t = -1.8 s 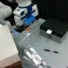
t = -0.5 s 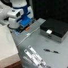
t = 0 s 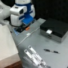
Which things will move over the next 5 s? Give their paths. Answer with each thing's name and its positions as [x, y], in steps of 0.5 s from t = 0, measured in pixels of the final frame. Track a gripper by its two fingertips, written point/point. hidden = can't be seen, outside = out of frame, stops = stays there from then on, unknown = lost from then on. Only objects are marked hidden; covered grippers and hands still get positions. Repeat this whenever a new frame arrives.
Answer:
white spiral notebook: [2, 42] [2, 42] [2, 42] [2, 42] [2, 42] [2, 42] [2, 42] [2, 42] [2, 42] [3, 42] [8, 39]
gripper: [22, 30]/[29, 25] [22, 27]/[28, 25] [18, 25]/[24, 25] [16, 25]/[20, 27] [11, 28]/[14, 31] [4, 31]/[8, 33] [3, 29]/[6, 32] [2, 30]/[6, 33] [4, 33]/[6, 33] [5, 33]/[6, 33] [10, 30]/[10, 31]

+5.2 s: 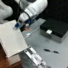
white spiral notebook: [11, 37] [23, 31] [32, 33] [36, 38] [36, 43] [34, 47] [33, 50] [33, 54] [34, 54] [34, 54] [32, 54]
gripper: [14, 29]/[14, 29] [25, 23]/[25, 23] [32, 24]/[32, 24] [36, 30]/[36, 30] [36, 34]/[35, 34] [35, 38]/[34, 38] [33, 42]/[33, 42] [33, 46]/[33, 46] [34, 46]/[33, 46] [34, 45]/[33, 46] [32, 45]/[32, 46]

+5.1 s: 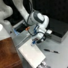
white spiral notebook: [32, 54] [33, 56] [34, 57] [36, 59] [37, 59] stops
gripper: [32, 45]/[32, 46] [32, 45]/[31, 46] [33, 45]/[30, 46] [34, 39]/[32, 41] [35, 32]/[34, 34] [35, 29]/[35, 30] [32, 27]/[34, 26] [28, 27]/[32, 25] [22, 26]/[27, 23] [20, 26]/[26, 22] [21, 26]/[26, 22]

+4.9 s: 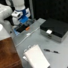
gripper: [21, 26]/[26, 22] [23, 26]/[26, 24] [25, 26]/[25, 26] [26, 28]/[26, 28] [25, 32]/[25, 32] [25, 34]/[25, 34] [25, 35]/[25, 35] [26, 35]/[26, 35] [27, 35]/[27, 35] [28, 36]/[28, 36] [28, 36]/[28, 36]

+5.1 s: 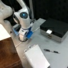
gripper: [28, 36]/[28, 36] [27, 34]/[27, 34] [29, 30]/[29, 30] [32, 26]/[32, 26] [31, 26]/[33, 24] [31, 26]/[36, 21] [35, 25]/[40, 19] [39, 26]/[44, 20] [42, 29]/[47, 22] [44, 34]/[48, 26] [46, 36]/[50, 28]

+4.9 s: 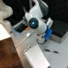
black box lid with white tab: [56, 26] [56, 26] [56, 26] [56, 26] [56, 26] [56, 26] [56, 26] [56, 26] [57, 24] [58, 21] [59, 19]
gripper: [46, 36]/[50, 28] [47, 36]/[51, 29] [48, 35]/[52, 28] [48, 35]/[51, 27] [48, 35]/[52, 27] [49, 33]/[51, 29] [50, 31]/[51, 30] [51, 30]/[51, 30] [52, 28]/[52, 28] [53, 23]/[53, 23] [54, 19]/[55, 18]

